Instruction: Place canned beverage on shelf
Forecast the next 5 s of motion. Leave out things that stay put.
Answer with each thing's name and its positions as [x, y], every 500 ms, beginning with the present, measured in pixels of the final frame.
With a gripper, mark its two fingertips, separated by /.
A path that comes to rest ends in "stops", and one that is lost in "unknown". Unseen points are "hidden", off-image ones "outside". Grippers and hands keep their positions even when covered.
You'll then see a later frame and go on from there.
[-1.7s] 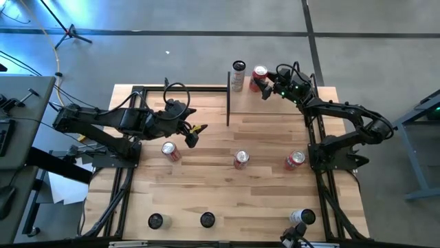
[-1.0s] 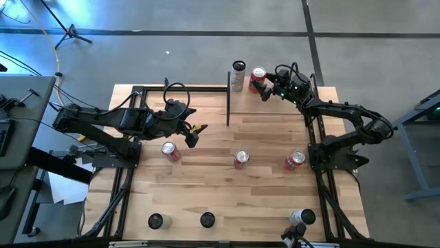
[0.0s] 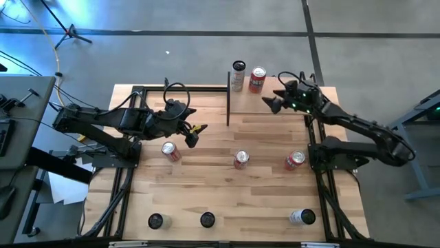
red soda can: [241, 160] [241, 160] [241, 160] [241, 160] hidden hidden [241, 160] [241, 160] [241, 160] [257, 144] [276, 121]
robot's right gripper: [263, 99]/[273, 93] [275, 123]/[286, 120] [286, 136]/[299, 133] [265, 146]/[280, 138] [238, 161]/[252, 149] [233, 165]/[247, 153] [234, 164]/[247, 152] [236, 165]/[246, 154] [241, 164]/[249, 154] [255, 150]/[263, 140] [280, 121]/[291, 113]

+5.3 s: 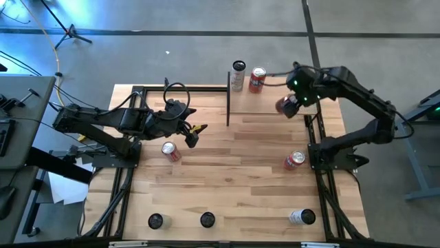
red soda can: [285, 105] [291, 91] [295, 82] [297, 79] [298, 80] [297, 82] [296, 85] [296, 85] stops
robot's right gripper: [286, 107]/[297, 99] [289, 93]/[298, 86] [294, 75]/[306, 69] [297, 77]/[308, 73] [295, 78]/[307, 74] [292, 82]/[304, 78] [293, 85]/[306, 80] [291, 84]/[308, 78] [297, 88]/[316, 86] [286, 92]/[302, 92] [288, 88]/[305, 88]

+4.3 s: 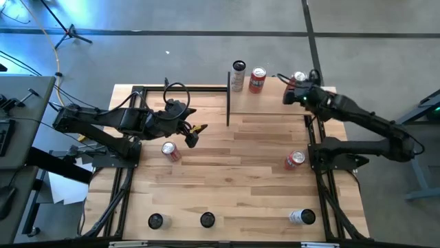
red soda can: [296, 84] [294, 83] [292, 82] [291, 81] [291, 81] [291, 81] [291, 80] [291, 80] [292, 81] [299, 81] [304, 79]
robot's right gripper: [288, 90]/[304, 91] [286, 90]/[303, 91] [288, 86]/[300, 87] [288, 89]/[293, 89] [285, 89]/[296, 89] [286, 80]/[303, 81] [283, 80]/[300, 81] [284, 80]/[298, 81] [285, 80]/[297, 81] [295, 80]/[308, 80] [300, 79]/[313, 80]

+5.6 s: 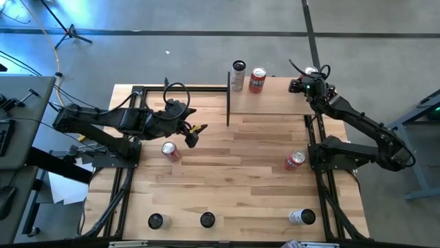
robot's right gripper: [300, 79]/[313, 81] [300, 78]/[313, 81] [298, 78]/[313, 81] [296, 82]/[312, 85] [299, 94]/[315, 98] [299, 117]/[313, 118] [296, 128]/[307, 127] [275, 149]/[286, 143] [290, 172]/[304, 159] [300, 207]/[316, 194] [311, 218]/[324, 202]

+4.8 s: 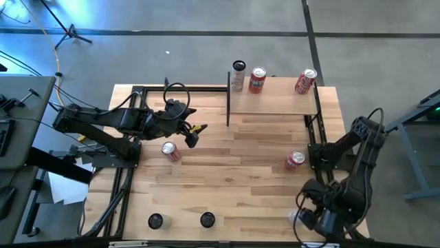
white can with black top: [302, 217] [301, 217] [300, 216] [300, 215] [300, 215] [296, 215] [282, 207] hidden [257, 156] [258, 151] [259, 150]
robot's right gripper: [306, 213]/[320, 199] [310, 226]/[320, 208] [302, 226]/[311, 208] [300, 224]/[309, 207] [301, 224]/[309, 208] [301, 221]/[307, 210] [284, 215]/[288, 203] [260, 185]/[263, 173] [260, 165]/[260, 153] [264, 152]/[259, 142] [265, 153]/[258, 143]

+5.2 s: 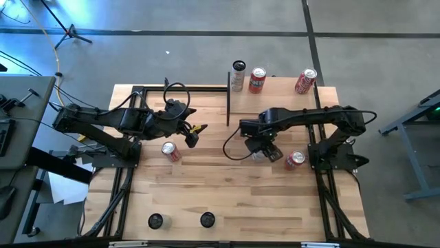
white can with black top: [259, 152] [257, 149] [258, 148] [258, 147] [258, 146] [258, 146] [258, 144] [258, 142] stops
robot's right gripper: [264, 153]/[258, 143] [264, 152]/[259, 139] [259, 149]/[259, 133] [262, 153]/[272, 136] [254, 158]/[272, 152] [249, 164]/[264, 159] [247, 163]/[261, 159] [243, 151]/[259, 149] [246, 152]/[262, 150] [251, 146]/[268, 144] [252, 138]/[268, 138]

